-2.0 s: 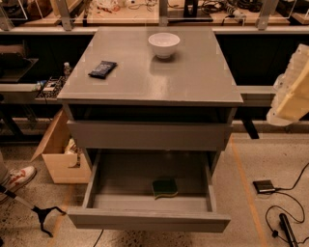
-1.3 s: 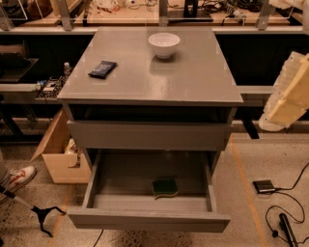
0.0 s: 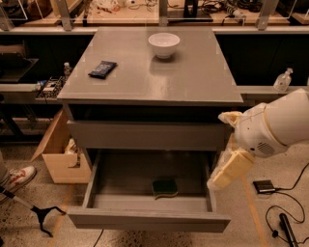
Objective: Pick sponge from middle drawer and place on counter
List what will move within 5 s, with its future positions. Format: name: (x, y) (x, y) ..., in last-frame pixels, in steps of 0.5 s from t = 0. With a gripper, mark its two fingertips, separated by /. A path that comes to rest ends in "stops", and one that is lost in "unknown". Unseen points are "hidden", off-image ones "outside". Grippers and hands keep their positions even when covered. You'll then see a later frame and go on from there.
robot gripper with yellow fingers: (211, 186)/(220, 117) (209, 189)/(219, 121) (196, 197)/(211, 139) (180, 201)/(200, 153) (168, 197)/(192, 156) (160, 195)/(186, 159) (161, 196)/(185, 163) (159, 198)/(180, 170) (157, 200)/(176, 175) (156, 202)/(173, 179) (154, 204)/(170, 182)

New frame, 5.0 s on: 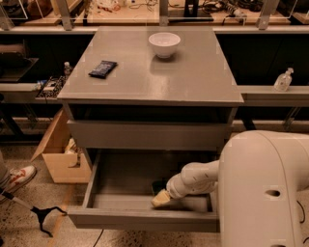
green and yellow sponge: (164, 189) (161, 191) (158, 193) (156, 186) (158, 182) (162, 179) (165, 173) (167, 162) (168, 155) (170, 137) (167, 119)
robot gripper with yellow fingers: (154, 204)/(170, 182) (155, 202)/(169, 183) (156, 201)/(168, 184) (154, 194)/(166, 177) (157, 191)/(167, 173) (160, 189)/(170, 169) (164, 184)/(174, 162) (166, 173)/(176, 149) (167, 166)/(177, 141) (169, 148)/(178, 122) (167, 130)/(174, 102)

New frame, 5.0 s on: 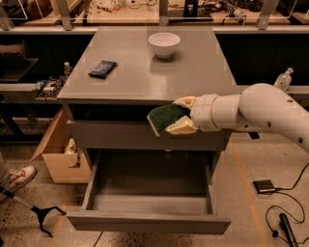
green and yellow sponge: (167, 119) (161, 105) (154, 93) (146, 93) (141, 92) (142, 91) (147, 88) (147, 78) (145, 68) (144, 61) (145, 60)
robot gripper with yellow fingers: (167, 130)/(174, 102) (162, 116)/(169, 87) (155, 104)/(160, 75) (150, 102)/(152, 76) (146, 101)/(147, 74) (148, 101)/(149, 73) (152, 98)/(153, 70) (152, 89)/(155, 60) (150, 79)/(154, 52) (149, 72)/(153, 46) (149, 70)/(154, 45)

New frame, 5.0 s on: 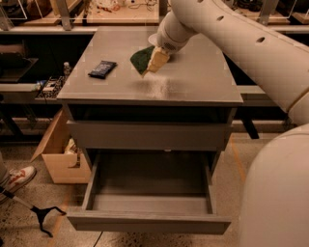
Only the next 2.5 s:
green and yellow sponge: (145, 60) (145, 57) (150, 67) (155, 78) stops
robot gripper with yellow fingers: (149, 70)/(154, 45) (149, 67)/(152, 42) (148, 71)/(151, 41) (149, 76)/(152, 40) (153, 79)/(156, 40) (177, 68)/(188, 32)

